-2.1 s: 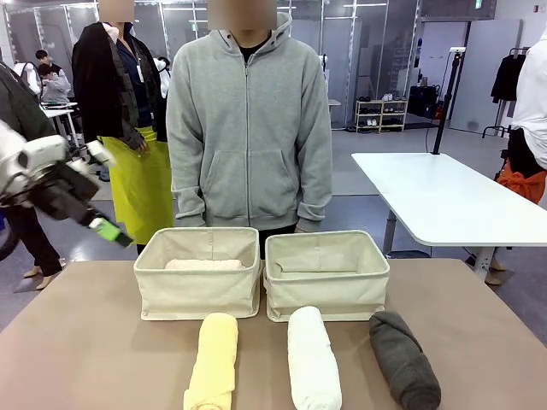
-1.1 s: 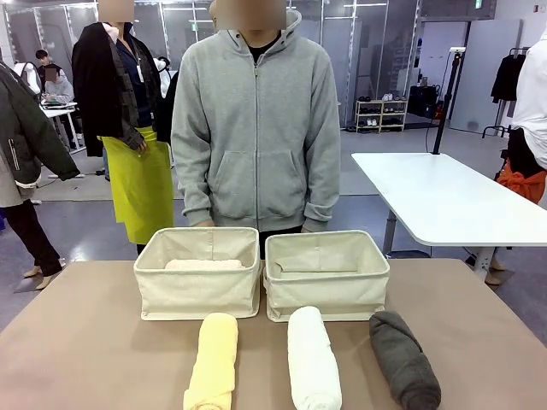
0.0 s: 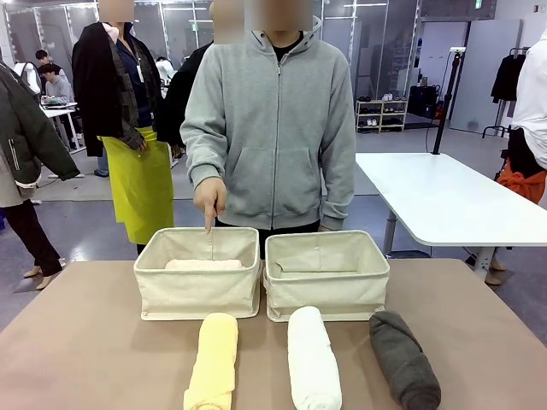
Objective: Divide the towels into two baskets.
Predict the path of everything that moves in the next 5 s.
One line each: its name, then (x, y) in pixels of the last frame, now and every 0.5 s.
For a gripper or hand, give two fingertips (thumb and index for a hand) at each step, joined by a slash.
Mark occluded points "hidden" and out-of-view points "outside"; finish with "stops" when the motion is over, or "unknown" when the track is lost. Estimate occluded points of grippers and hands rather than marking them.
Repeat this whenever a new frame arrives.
rolled yellow towel: (213, 364) (213, 364) (213, 364) (213, 364) (213, 364) (213, 364) (213, 364) (212, 362) (211, 359) (183, 345) (137, 331)
hand on the left: (220, 213)/(208, 233) (215, 212)/(204, 233) (211, 214)/(203, 233) (213, 216)/(206, 237) (212, 217)/(204, 239) (210, 219)/(202, 241) stops
hand on the right: (317, 239)/(322, 251) (303, 240)/(308, 252) (290, 240)/(296, 252) (294, 240)/(299, 252) (298, 241)/(303, 253) stops
robot's left gripper: outside outside/(3, 345) (119, 277)/(106, 310) (200, 306)/(167, 328) (227, 348)/(187, 363) (231, 363)/(190, 375) (236, 377)/(195, 388) (233, 384)/(206, 391) (230, 383)/(211, 388) (220, 343)/(204, 346) (135, 361)/(128, 352)

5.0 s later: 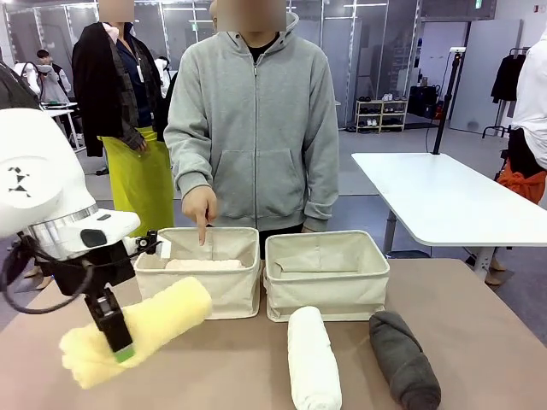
rolled yellow towel: (137, 331) (145, 309) (146, 290) (166, 275) (186, 260) (198, 250) hidden hidden hidden hidden hidden
hand on the left: (210, 222)/(202, 245) (210, 222)/(202, 246) (210, 223)/(202, 246) (211, 213)/(204, 234) (212, 203)/(206, 222) (213, 196)/(208, 214) outside outside outside outside outside
robot's left gripper: (135, 361)/(128, 352) (132, 343)/(132, 329) (133, 317)/(133, 303) (146, 255)/(150, 243) (177, 257)/(181, 247) (181, 271)/(186, 258) (182, 277)/(189, 258) (170, 267)/(178, 244) (177, 273)/(185, 251) (177, 272)/(185, 249) (155, 247)/(157, 229)

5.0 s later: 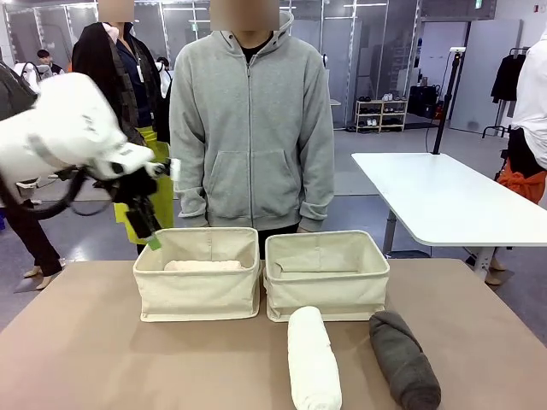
hand on the left: outside outside outside (215, 239)/(209, 251) (225, 237)/(219, 249) (227, 237)/(221, 249) (225, 237)/(218, 249) (214, 238)/(208, 250) (206, 238)/(200, 250) stops
hand on the right: (297, 241)/(303, 253) (297, 241)/(303, 253) (299, 241)/(304, 253) (302, 234)/(308, 247) (308, 199)/(315, 215) (315, 221)/(329, 244) (311, 218)/(326, 241) (307, 221)/(323, 243) (304, 222)/(321, 245) stops
robot's left gripper: (155, 247)/(157, 229) (85, 265)/(93, 263) outside/(17, 322) outside stops
robot's right gripper: outside outside outside outside outside outside outside (476, 276)/(454, 252) (437, 313)/(402, 304) (427, 329)/(388, 327) (418, 346)/(378, 348)

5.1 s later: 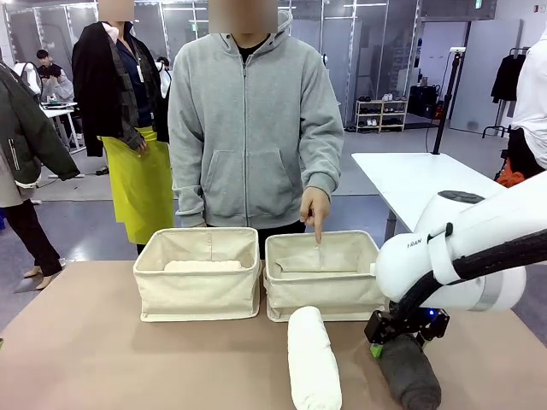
rolled dark gray towel: (404, 360) (408, 361) (407, 359) (409, 337) (421, 318) (431, 321) (418, 303) (381, 257) (347, 235) (334, 244) (325, 260)
robot's right gripper: (417, 349)/(377, 352) (413, 355)/(383, 359) (405, 354)/(390, 356) (403, 330)/(388, 335) (400, 311)/(396, 324) (406, 316)/(409, 332) (406, 312)/(410, 329) (362, 256)/(367, 271) (333, 235)/(339, 246) (316, 247)/(322, 256) (314, 260)/(319, 268)

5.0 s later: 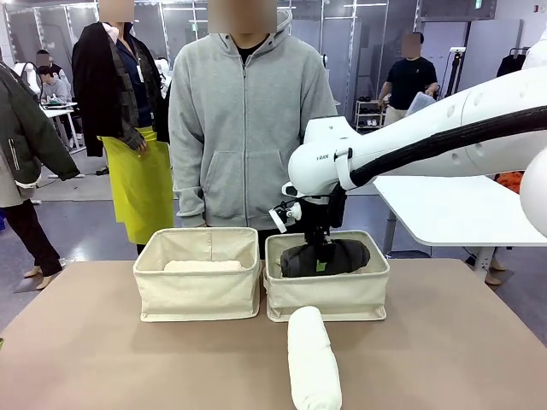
rolled dark gray towel: (325, 260) (322, 274) (320, 282) stops
hand on the left: (207, 238)/(201, 250) (207, 238)/(201, 250) (207, 239)/(201, 251) (208, 239)/(202, 251) outside outside outside outside (214, 237)/(208, 249) (219, 200)/(215, 213) (219, 212)/(212, 230)
robot's right gripper: (314, 260)/(319, 268) (311, 260)/(320, 274) (310, 250)/(320, 269) (310, 253)/(320, 271) (310, 253)/(320, 271) (321, 244)/(329, 262) (371, 239)/(372, 252) (459, 272)/(462, 267) outside outside outside

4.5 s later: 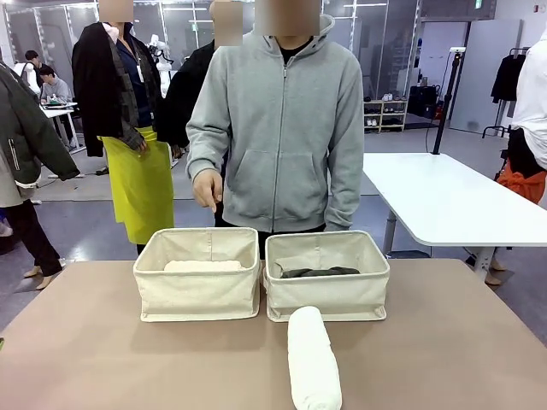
hand on the left: (219, 200)/(215, 213) (219, 212)/(212, 230) (218, 222)/(208, 243) (211, 221)/(203, 243) (204, 219)/(198, 242) (202, 222)/(195, 245) (202, 226)/(194, 250) stops
hand on the right: outside outside outside outside (287, 242)/(292, 254) (289, 242)/(294, 254) (294, 243)/(299, 255) (297, 243)/(302, 255) (299, 243)/(304, 255) stops
robot's right gripper: outside outside outside outside outside (488, 331)/(482, 298) (423, 320)/(405, 289) (368, 329)/(342, 304) (357, 344)/(325, 327) (346, 362)/(309, 352) (333, 358)/(297, 350)

